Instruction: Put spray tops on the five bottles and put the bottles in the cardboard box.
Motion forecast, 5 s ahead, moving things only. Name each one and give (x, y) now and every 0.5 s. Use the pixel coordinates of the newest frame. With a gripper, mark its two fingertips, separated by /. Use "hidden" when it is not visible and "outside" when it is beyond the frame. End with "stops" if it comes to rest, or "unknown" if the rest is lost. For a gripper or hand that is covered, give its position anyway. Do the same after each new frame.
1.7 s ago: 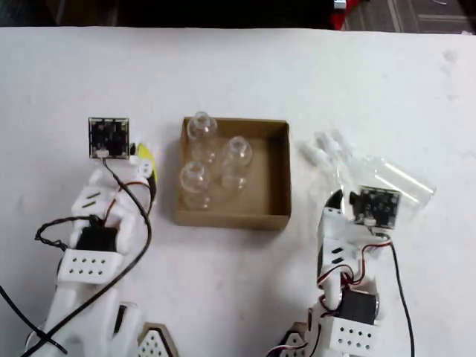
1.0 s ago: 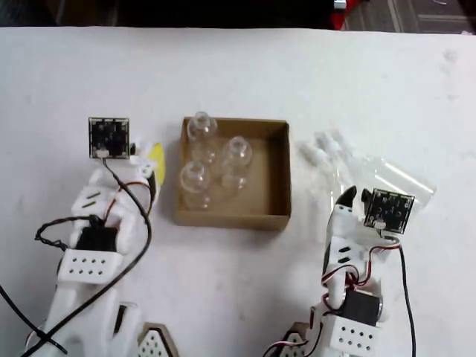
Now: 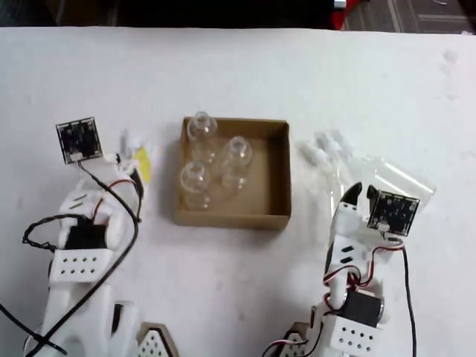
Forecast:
left gripper: (117, 153)/(143, 147) (117, 153)/(143, 147) (122, 154)/(149, 148) (124, 154)/(152, 148) (124, 154)/(152, 148) (124, 154)/(152, 148) (124, 154)/(152, 148) (124, 154)/(152, 148) (124, 154)/(152, 148) (128, 153)/(155, 149) (131, 152)/(157, 149)
right gripper: (361, 182)/(370, 185) (373, 182)/(383, 186) (385, 184)/(405, 194) (385, 189)/(396, 194) (385, 191)/(393, 195) (388, 190)/(410, 199) (415, 172)/(440, 176) (380, 165)/(402, 160) (370, 156)/(390, 144) (368, 161)/(387, 144) (365, 169)/(383, 149)

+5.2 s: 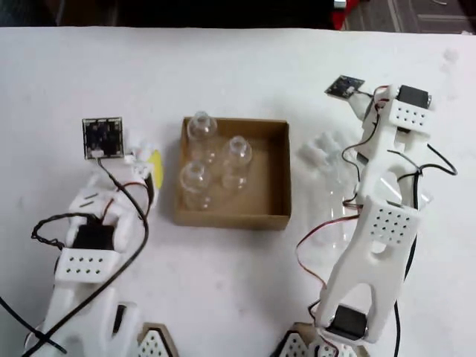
clear plastic bottle: (393, 184) (393, 184) (392, 183) hidden hidden hidden hidden hidden hidden (298, 156) (286, 130)
right gripper: (363, 171)/(381, 152) (362, 173)/(379, 154) (361, 173)/(372, 159) (369, 158)/(379, 146) (380, 141)/(390, 129) (389, 123)/(400, 112) (355, 129)/(367, 120) (316, 136)/(331, 131) (287, 141)/(300, 136) (284, 119)/(295, 113) (289, 87)/(298, 86)

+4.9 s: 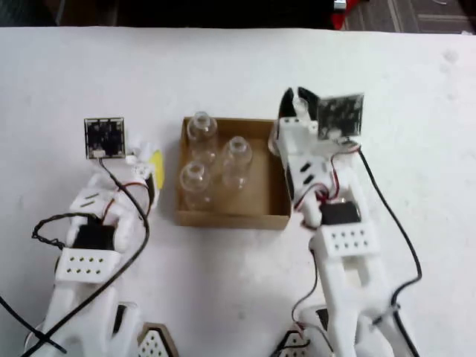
clear plastic bottle: (287, 130) (281, 127) (275, 128) (272, 132) (270, 135) stops
right gripper: (290, 88)/(299, 87) (284, 84)/(292, 84) (277, 85)/(285, 85) (272, 92)/(280, 91) (270, 94)/(278, 93) (270, 92)/(290, 90) (308, 122)/(330, 122) (354, 159)/(376, 163) (360, 172)/(382, 176) (357, 179)/(378, 183) (356, 181)/(376, 185)

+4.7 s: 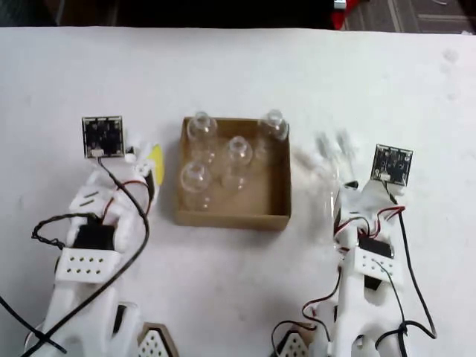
white spray top: (309, 160) (309, 160) (309, 160) (309, 160) (309, 160) (309, 160) (309, 160) (308, 161) (306, 164) (305, 170) (305, 170)
right gripper: (356, 181)/(376, 185) (356, 181)/(376, 185) (356, 181)/(376, 185) (344, 183)/(365, 186) (336, 179)/(358, 180) (332, 169)/(355, 169) (326, 176)/(348, 176) (319, 179)/(339, 179) (318, 180)/(335, 181) (318, 180)/(330, 181) (325, 171)/(338, 172)

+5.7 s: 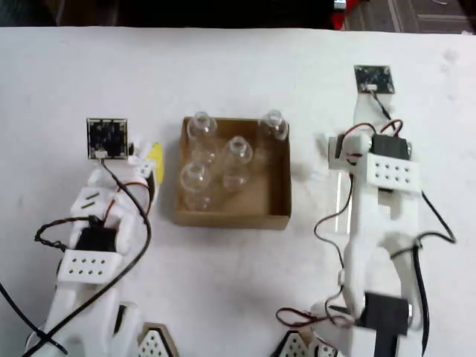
clear plastic bottle: (343, 195) (319, 190) (295, 185) (281, 183) (280, 183) (280, 184) (275, 181) (272, 180) (272, 181) (273, 186) (273, 187)
left gripper: (132, 144)/(158, 141) (126, 146)/(153, 144) (121, 149)/(148, 147) stops
right gripper: (335, 159)/(348, 159) (309, 154)/(323, 152) (282, 149)/(298, 144) (266, 146)/(283, 140) (269, 146)/(285, 141) (271, 146)/(287, 141) (269, 145)/(285, 140) (268, 145)/(284, 141) (271, 147)/(285, 144) (271, 151)/(293, 145) (272, 152)/(296, 145)

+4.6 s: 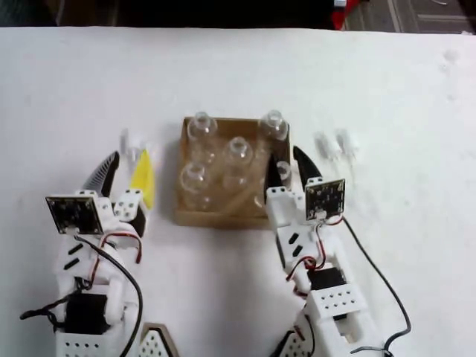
right gripper: (271, 152)/(295, 146) (272, 152)/(296, 145) (272, 152)/(295, 144) (278, 164)/(299, 156) (279, 171)/(308, 162) (278, 176)/(317, 166) (276, 183)/(318, 170) (284, 181)/(327, 170) (306, 172)/(341, 165) (334, 163)/(352, 161) (351, 156)/(364, 159)

